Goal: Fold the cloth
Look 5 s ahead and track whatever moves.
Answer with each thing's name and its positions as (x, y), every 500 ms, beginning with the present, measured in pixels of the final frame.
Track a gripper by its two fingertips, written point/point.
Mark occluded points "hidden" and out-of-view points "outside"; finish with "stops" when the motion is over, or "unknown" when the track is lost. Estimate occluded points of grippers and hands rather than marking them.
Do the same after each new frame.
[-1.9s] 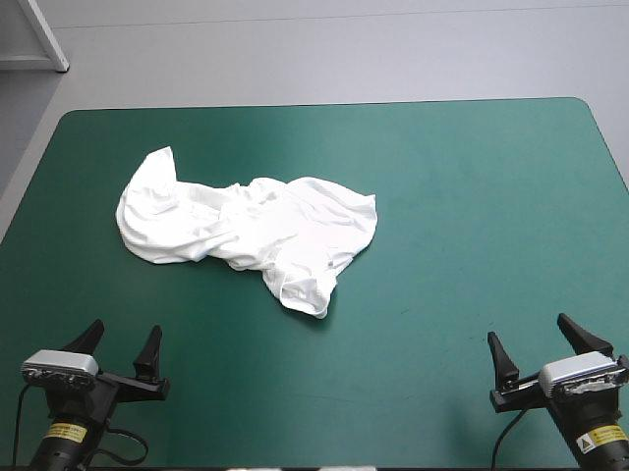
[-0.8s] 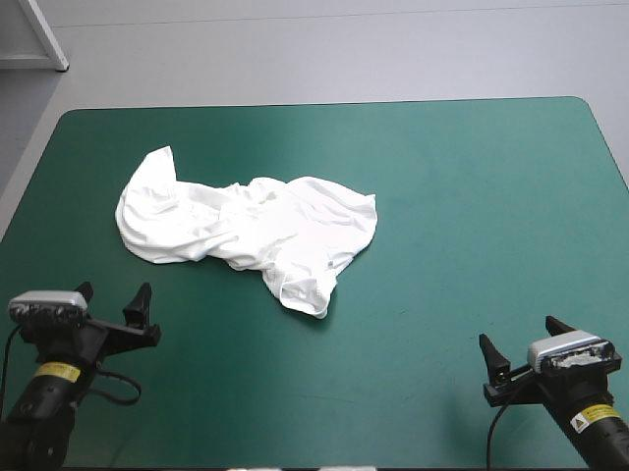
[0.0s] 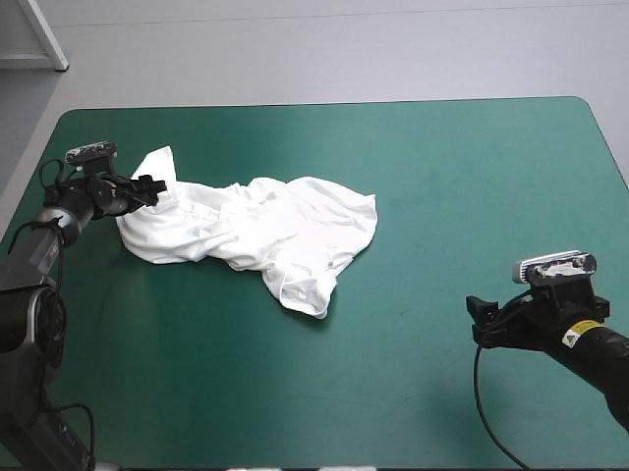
white T-shirt: (251, 228) (251, 228) (251, 228) (252, 229) (248, 201) (234, 133) (234, 100) (246, 172) (255, 216) stops
left gripper: (112, 183)/(146, 178) (134, 193)/(148, 191) (133, 182)/(139, 181) (139, 182)/(145, 181) (116, 158)/(122, 157) (52, 100)/(60, 99) outside outside (73, 156)/(82, 154) (128, 172)/(136, 172) (113, 203)/(136, 206)
right gripper: (470, 298)/(528, 288) (459, 282)/(512, 275) (425, 218)/(461, 211) (381, 212)/(405, 206) (375, 171)/(390, 166) (423, 82)/(433, 79) (479, 28)/(487, 25) (455, 76)/(462, 73) (421, 114)/(427, 111) (375, 139)/(381, 136) (394, 143)/(411, 139)

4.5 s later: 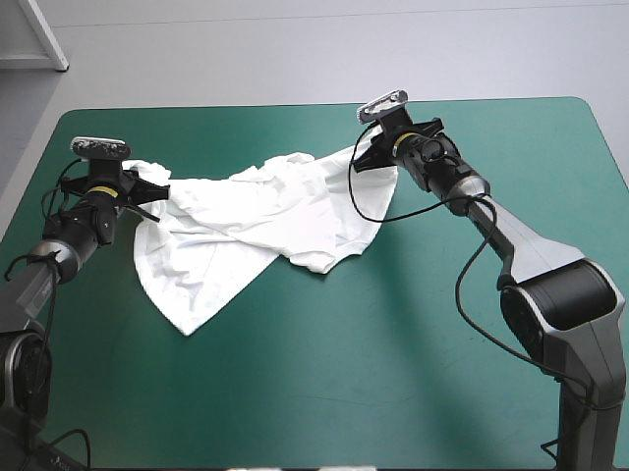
white T-shirt: (258, 222) (257, 221) (256, 220) (255, 219) (255, 219) (255, 218) (255, 218) (255, 218) (268, 203) (251, 127) (217, 143)
left gripper: (129, 172)/(136, 172) (113, 202)/(136, 205) (97, 232)/(136, 238) (121, 281)/(162, 288) (169, 305)/(199, 310) (180, 303)/(191, 305) (182, 301)/(188, 302) (183, 300)/(189, 301) (157, 261)/(163, 263) outside outside
right gripper: (374, 139)/(380, 136) (394, 143)/(410, 139) (413, 147)/(440, 141) (422, 149)/(457, 142) (420, 156)/(454, 148) (409, 158)/(439, 152) (394, 160)/(414, 156) (380, 163)/(386, 161) (387, 127)/(393, 125) (466, 6)/(473, 6) outside

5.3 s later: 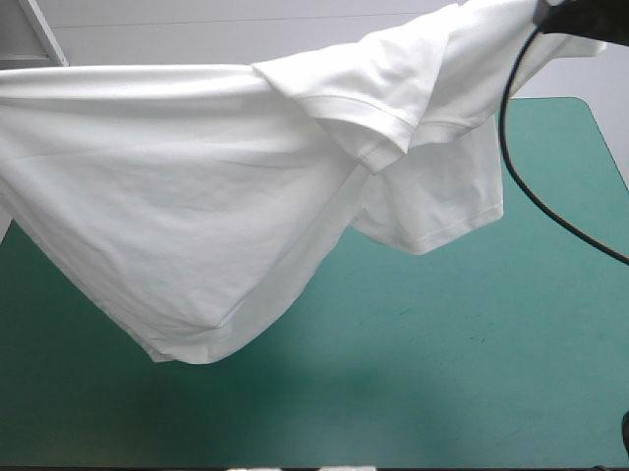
white T-shirt: (231, 167) (286, 232) (283, 244) (285, 243) (285, 243) (285, 243) (285, 243) (285, 243) (285, 243) (286, 241) (314, 205)
left gripper: outside (133, 136)/(140, 138) (188, 155)/(194, 157) (155, 150)/(188, 154) (114, 200)/(153, 208) (131, 249)/(159, 255) (150, 297)/(165, 301) (164, 336)/(170, 338) (164, 336)/(170, 338) (165, 327)/(171, 329) (128, 231)/(135, 233)
right gripper: outside (433, 85)/(439, 83) (400, 133)/(405, 131) (406, 139)/(433, 133) (419, 160)/(450, 154) (423, 171)/(453, 165) (426, 183)/(455, 177) (428, 194)/(455, 188) (430, 198)/(443, 195) (431, 186)/(437, 184) (459, 117)/(465, 115)

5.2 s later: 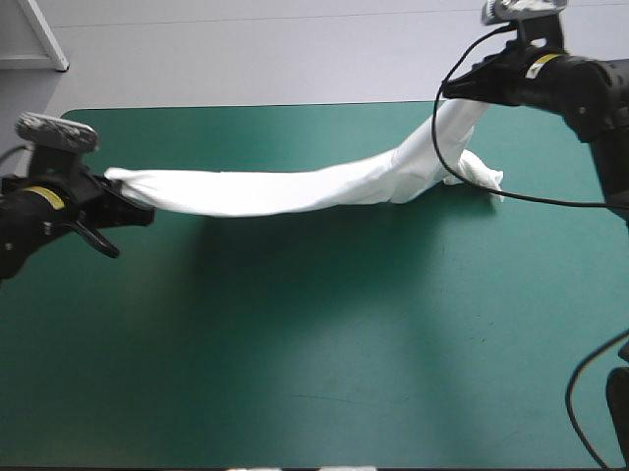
white T-shirt: (329, 185) (311, 179) (293, 173) (298, 193) (297, 231) (297, 244) (297, 245) (297, 245) (297, 245) (297, 245) (337, 254)
left gripper: (107, 180)/(115, 182) outside outside (37, 24)/(46, 26) (146, 98)/(152, 100) (142, 116)/(170, 123) (116, 156)/(154, 165) (90, 205)/(136, 214) (65, 251)/(117, 261) (63, 245)/(116, 255) (73, 244)/(124, 253)
right gripper: (475, 81)/(482, 80) outside outside outside (434, 61)/(441, 60) (417, 71)/(449, 66) (425, 138)/(459, 134) (439, 218)/(471, 215) (452, 293)/(481, 291) (456, 288)/(465, 287) (508, 272)/(513, 271)

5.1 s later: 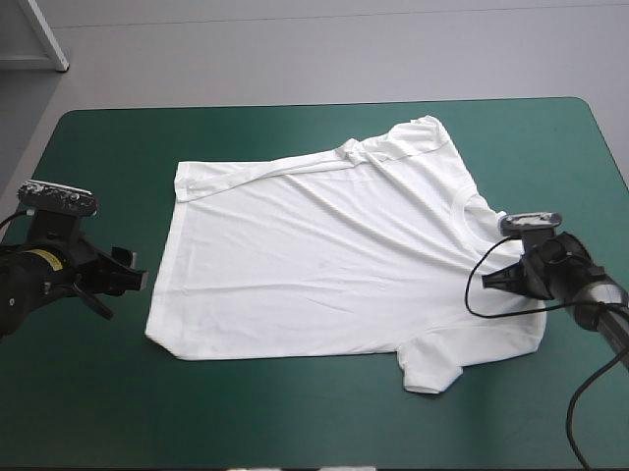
white T-shirt: (344, 255) (397, 247) (398, 243) (397, 242) (397, 242) (397, 242) (397, 242) (397, 242) (397, 242) (397, 242) (397, 224)
left gripper: (75, 243)/(126, 253) (83, 245)/(135, 255) (86, 249)/(139, 260) (92, 245)/(143, 255) (117, 221)/(160, 230) (143, 197)/(178, 205) (169, 181)/(196, 187) (197, 190)/(215, 195) (219, 199)/(226, 201) (221, 200)/(226, 202) (213, 161)/(219, 163)
right gripper: (516, 270)/(522, 269) (578, 189)/(584, 188) (564, 165)/(576, 165) (546, 160)/(576, 159) (512, 194)/(543, 191) (477, 227)/(510, 222) (438, 265)/(471, 256) (384, 316)/(412, 297) (329, 359)/(351, 337) (304, 360)/(316, 346) (316, 292)/(322, 287)

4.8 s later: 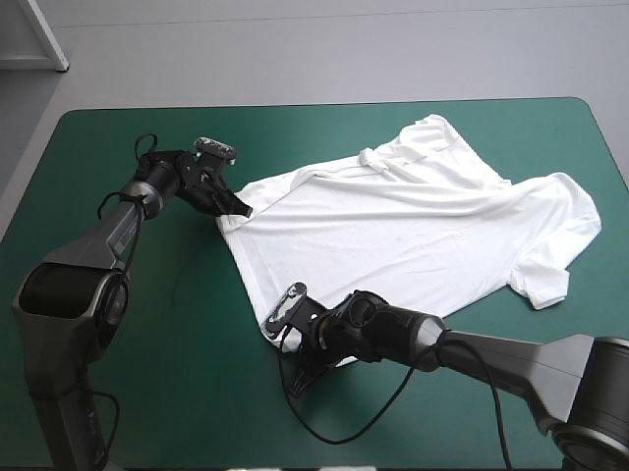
white T-shirt: (397, 241) (398, 201) (384, 176) (350, 174) (316, 172) (302, 133) (300, 71) (308, 114) (317, 186) (323, 228) (329, 271)
left gripper: (221, 200)/(226, 202) (203, 110)/(209, 113) (180, 49)/(187, 52) (149, 32)/(157, 35) (118, 14)/(127, 17) outside outside outside (180, 195)/(193, 200) (150, 250)/(179, 258) (120, 305)/(164, 316)
right gripper: (298, 350)/(303, 345) (339, 217)/(346, 213) (373, 117)/(381, 114) (396, 68)/(404, 66) (418, 19)/(427, 18) outside outside outside (426, 210)/(439, 206) (443, 267)/(468, 258) (459, 323)/(498, 310)

